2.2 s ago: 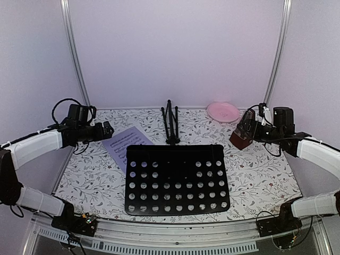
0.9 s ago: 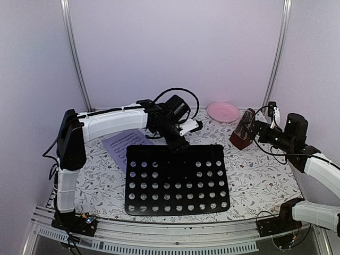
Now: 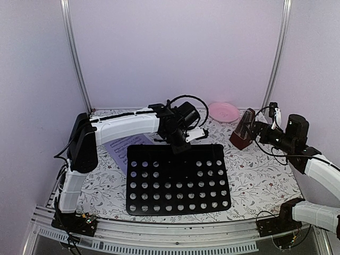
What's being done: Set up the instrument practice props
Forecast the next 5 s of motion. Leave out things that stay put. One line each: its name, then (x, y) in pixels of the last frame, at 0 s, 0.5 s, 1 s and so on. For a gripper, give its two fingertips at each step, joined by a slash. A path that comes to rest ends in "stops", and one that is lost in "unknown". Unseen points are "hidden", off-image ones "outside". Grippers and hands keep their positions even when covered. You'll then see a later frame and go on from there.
black perforated music stand: (177, 169) (180, 164) (181, 147) (177, 101) (172, 74) (172, 61) (176, 56) (181, 56) (182, 56) (180, 57) (173, 59)
robot's left gripper: (183, 146)/(184, 150) (183, 146)/(183, 146) (179, 124)/(179, 124) (157, 76)/(157, 76) (148, 63)/(148, 63) (142, 54)/(142, 54) (146, 48)/(146, 47) (151, 51)/(151, 51) (152, 50)/(152, 50) (152, 54)/(152, 54) (149, 58)/(146, 49)
robot's right gripper: (244, 124)/(257, 126) (247, 123)/(260, 126) (260, 114)/(275, 119) (260, 114)/(275, 120) (249, 118)/(263, 120) (237, 117)/(248, 116) (207, 102)/(215, 98) (178, 103)/(187, 95) (171, 101)/(179, 94) (174, 97)/(176, 95) (175, 106)/(176, 104)

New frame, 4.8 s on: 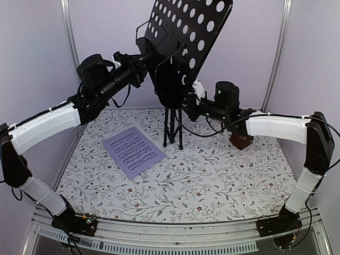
black perforated music stand: (178, 57) (166, 63) (171, 61) (173, 60) (174, 59) (176, 59) (178, 58) (185, 60) (195, 63) (200, 67) (192, 71)
robot's left gripper: (150, 56)/(149, 53) (143, 61)/(136, 42) (98, 48)/(91, 28) (123, 98)/(135, 97) (155, 123)/(163, 131) (170, 113)/(175, 120) (174, 116)/(176, 118) (176, 120)/(178, 122) (176, 127)/(177, 128) (173, 134)/(174, 136) (167, 141)/(168, 143)
robot's right gripper: (175, 101)/(177, 99) (175, 108)/(177, 106) (176, 108)/(177, 106) (177, 108)/(178, 107) (177, 108)/(179, 106) (177, 108)/(179, 106) (181, 107)/(182, 105) (187, 112)/(189, 110) (191, 118)/(192, 116) (192, 126)/(194, 124) (187, 132)/(188, 130)

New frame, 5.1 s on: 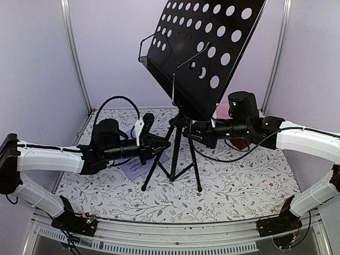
black perforated music stand: (191, 72) (184, 74) (160, 74) (163, 74) (170, 74) (175, 74) (176, 74) (177, 74) (178, 73) (176, 73) (170, 72)
robot's left gripper: (167, 142)/(168, 144) (164, 145)/(165, 147) (159, 141)/(161, 143) (162, 140)/(164, 142) (164, 140)/(166, 142) (168, 142)/(170, 143) (169, 142)/(171, 144) (170, 142)/(172, 143) (171, 141)/(173, 143) (171, 141)/(173, 143) (168, 142)/(170, 144)
robot's right gripper: (186, 132)/(187, 130) (182, 135)/(183, 133) (186, 136)/(190, 129) (188, 137)/(195, 124) (194, 122)/(204, 115) (203, 89)/(209, 97) (204, 118)/(214, 117) (197, 179)/(206, 167) (185, 170)/(193, 159) (188, 164)/(189, 162) (193, 164)/(194, 162)

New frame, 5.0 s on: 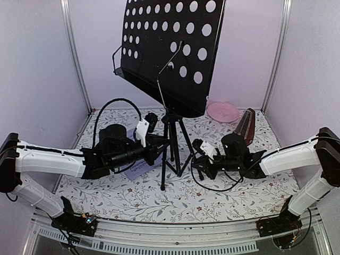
black perforated music stand: (169, 72) (183, 72) (197, 66) (198, 64) (184, 69) (178, 70) (172, 73) (168, 76) (169, 82) (171, 87) (171, 88)
robot's left gripper: (168, 142)/(170, 144) (173, 144)/(175, 146) (162, 162)/(169, 172) (151, 138)/(160, 148) (169, 142)/(176, 154) (169, 148)/(171, 150) (160, 155)/(161, 157) (152, 160)/(154, 162) (153, 168)/(155, 170) (149, 166)/(155, 174) (138, 150)/(147, 162)
robot's right gripper: (193, 164)/(195, 162) (198, 165)/(199, 163) (200, 164)/(201, 162) (197, 162)/(199, 160) (193, 164)/(195, 162) (194, 164)/(196, 162) (196, 173)/(198, 171) (197, 181)/(198, 179) (195, 190)/(196, 188) (200, 195)/(206, 190) (203, 180)/(213, 171)

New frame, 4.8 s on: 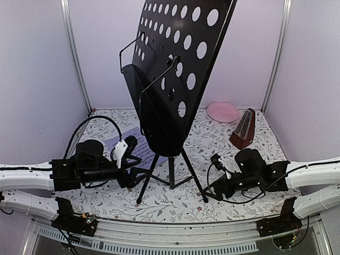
black perforated music stand: (171, 88) (171, 88) (171, 88) (170, 88) (169, 88) (169, 88) (169, 88) (171, 86) (174, 82) (183, 71) (190, 61)
robot's left gripper: (141, 161)/(150, 172) (139, 148)/(148, 158) (139, 147)/(148, 157) (139, 147)/(148, 157) (139, 148)/(148, 157) (139, 148)/(148, 157) (138, 147)/(147, 156) (138, 147)/(147, 156) (138, 146)/(147, 155) (143, 146)/(152, 155) (154, 129)/(163, 137)
robot's right gripper: (203, 192)/(213, 185) (200, 137)/(208, 128) (179, 127)/(186, 119) (168, 132)/(173, 125) (165, 127)/(172, 120) (162, 125)/(173, 117) (161, 125)/(172, 118) (165, 122)/(168, 120) (167, 119)/(171, 117) (179, 106)/(183, 104) (186, 93)/(189, 91)

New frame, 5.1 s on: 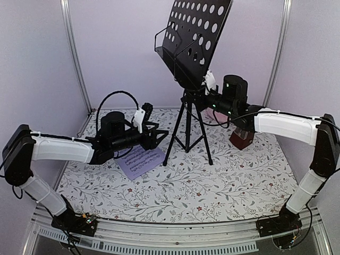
black perforated music stand: (191, 58) (193, 57) (194, 56) (194, 56) (194, 56) (194, 56) (183, 54) (181, 54) (191, 55) (196, 55) (204, 57)
robot's left gripper: (158, 126)/(167, 133) (163, 126)/(171, 132) (166, 128)/(174, 136) (169, 130)/(175, 138) (172, 135)/(177, 141) (173, 139)/(176, 142) (172, 140)/(173, 142) (172, 141)/(174, 142) (173, 141)/(175, 143) (171, 140)/(172, 142) (165, 146)/(167, 148)
robot's right gripper: (187, 89)/(190, 88) (189, 86)/(192, 85) (189, 87)/(205, 78) (205, 123)/(218, 117) (203, 147)/(213, 141) (203, 146)/(208, 141) (207, 143)/(207, 143) (201, 144)/(211, 137) (198, 142)/(203, 137) (200, 143)/(201, 142) (208, 153)/(209, 152)

